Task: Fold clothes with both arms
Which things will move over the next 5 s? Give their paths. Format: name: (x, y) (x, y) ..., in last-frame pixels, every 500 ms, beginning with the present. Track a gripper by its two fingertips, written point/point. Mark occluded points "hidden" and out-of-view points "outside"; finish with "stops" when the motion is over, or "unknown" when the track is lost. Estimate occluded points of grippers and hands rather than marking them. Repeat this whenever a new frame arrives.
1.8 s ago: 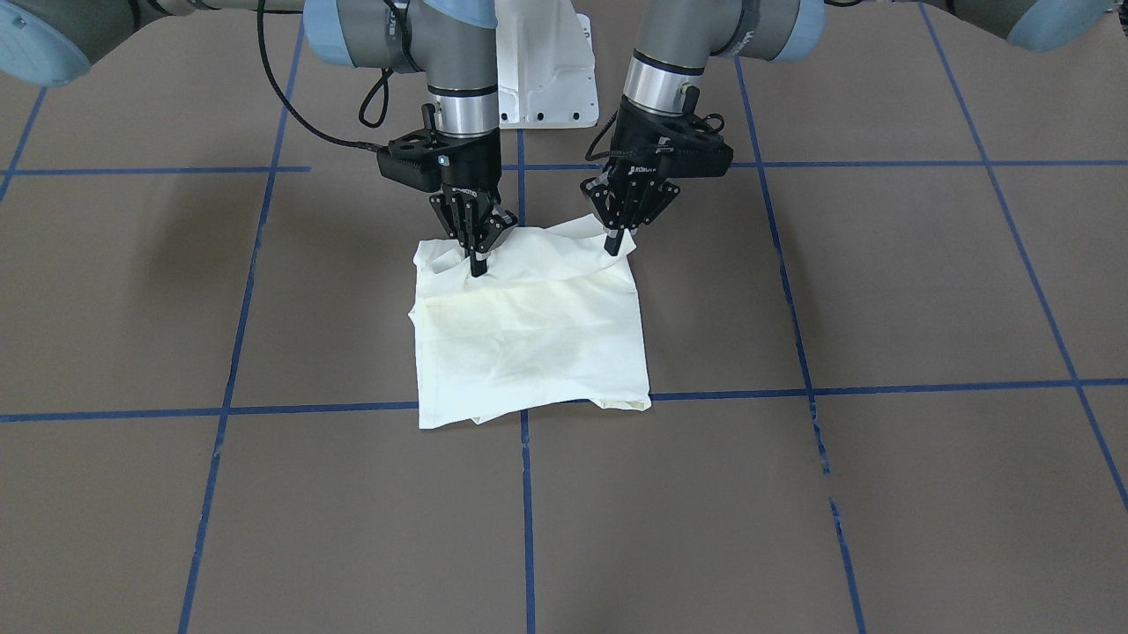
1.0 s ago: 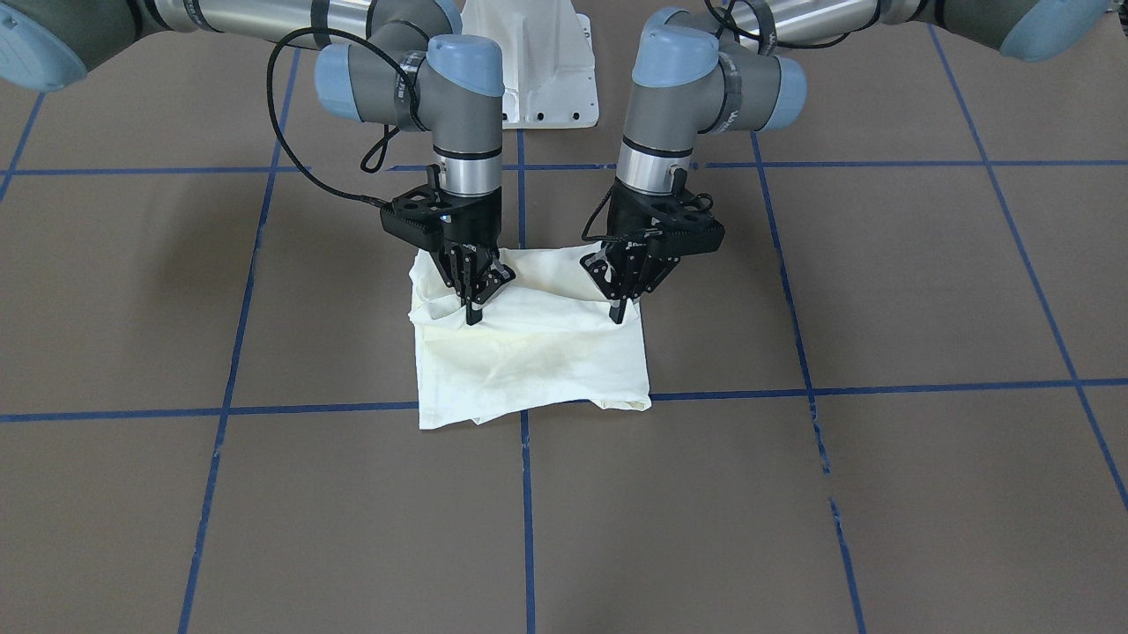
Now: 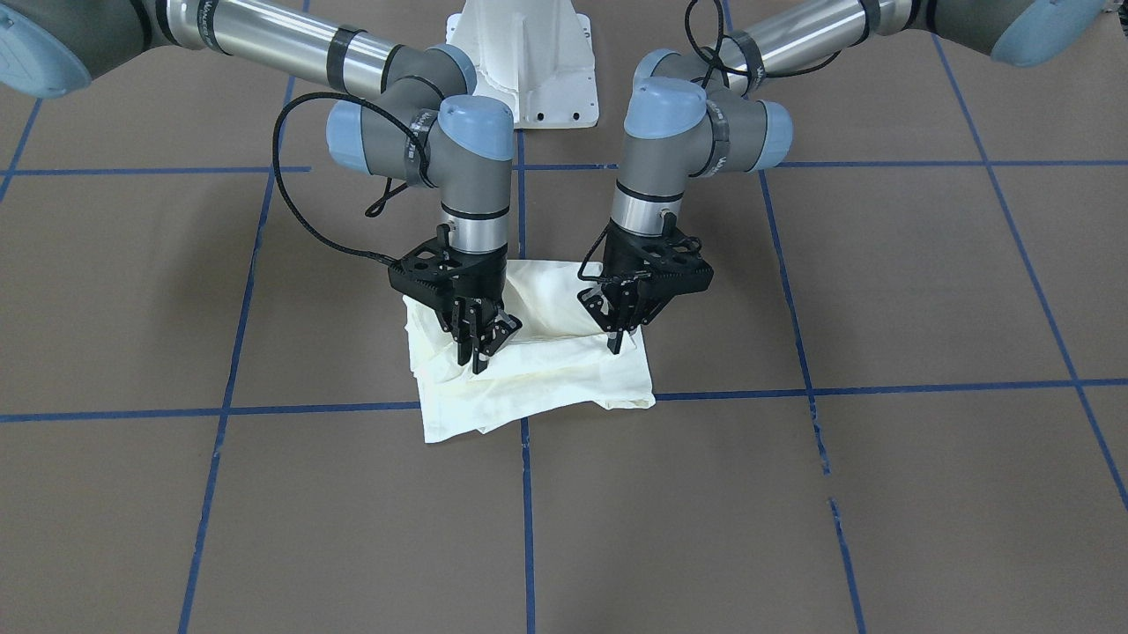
robot's left gripper: (616, 351)/(614, 352) (648, 338)/(597, 337) (679, 332)/(614, 326) (681, 332)/(616, 326) (676, 329)/(612, 323) (646, 302)/(589, 286) (618, 290)/(567, 270) (612, 295)/(568, 276) (611, 294)/(574, 278) (610, 283)/(584, 271) (593, 267)/(574, 258)
robot's right gripper: (476, 370)/(468, 366) (516, 366)/(464, 347) (517, 332)/(456, 323) (468, 394)/(406, 380) (401, 458)/(335, 438) stops

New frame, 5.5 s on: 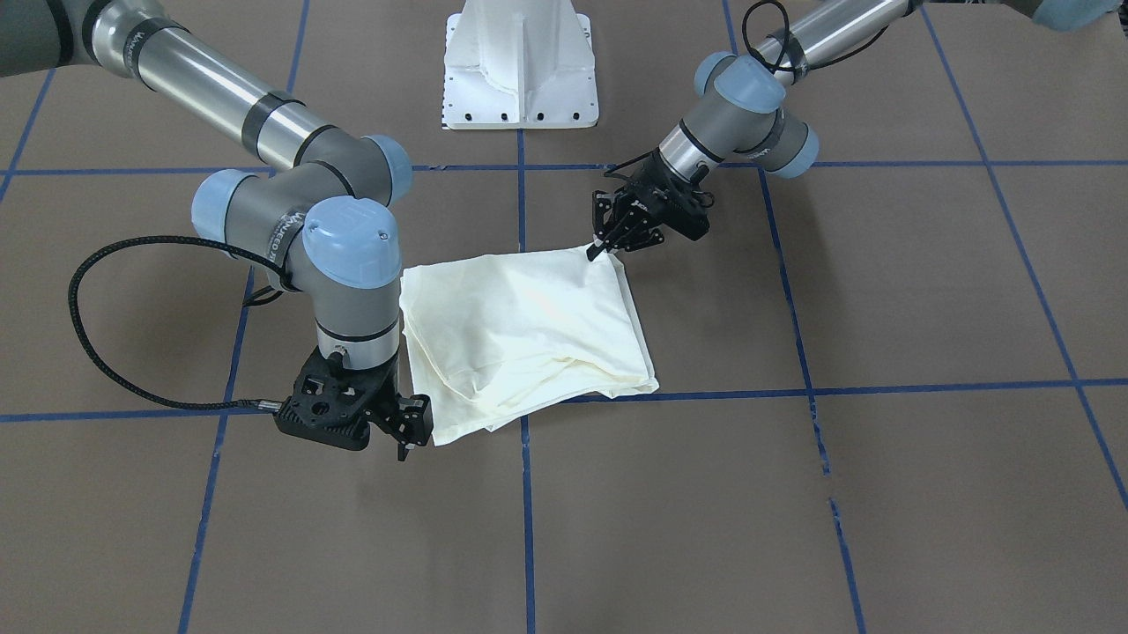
cream shirt: (524, 336) (531, 330) (538, 324) (539, 324) (541, 324) stops
robot's left gripper: (590, 260)/(589, 259) (601, 255)/(599, 255) (605, 249)/(604, 247) (610, 252)/(609, 251) (640, 270)/(623, 258) (634, 260)/(609, 242) (611, 253)/(586, 237) (618, 259)/(593, 246) (624, 264)/(598, 252) (641, 266)/(602, 247) (665, 236)/(612, 216)
robot's right gripper: (401, 455)/(332, 438) (402, 455)/(333, 438) (403, 455)/(334, 438) (404, 455)/(335, 438) (406, 455)/(337, 438) (408, 457)/(339, 441) (408, 457)/(339, 442) (407, 457)/(338, 442) (407, 457)/(338, 442) (409, 453)/(339, 440) (315, 433)/(237, 433)

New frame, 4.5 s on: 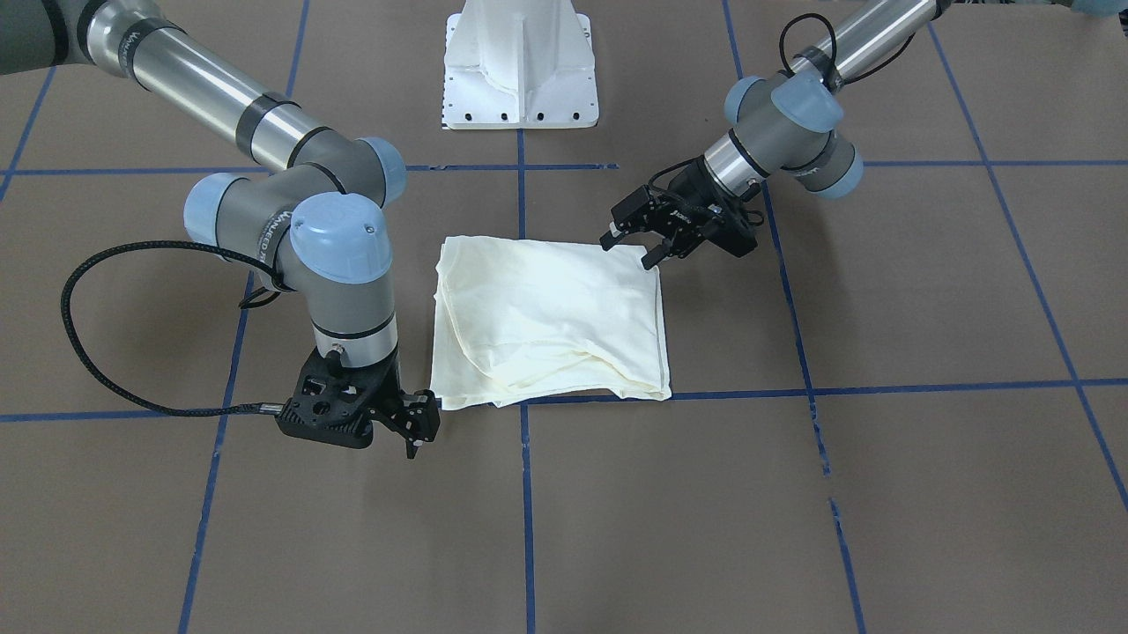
robot's left gripper: (640, 266)/(602, 247) (663, 237)/(611, 217) (829, 210)/(758, 191) outside/(1056, 193) outside outside outside outside stops
robot's right gripper: (409, 453)/(340, 440) (321, 434)/(243, 434) (68, 381)/outside outside outside outside stops

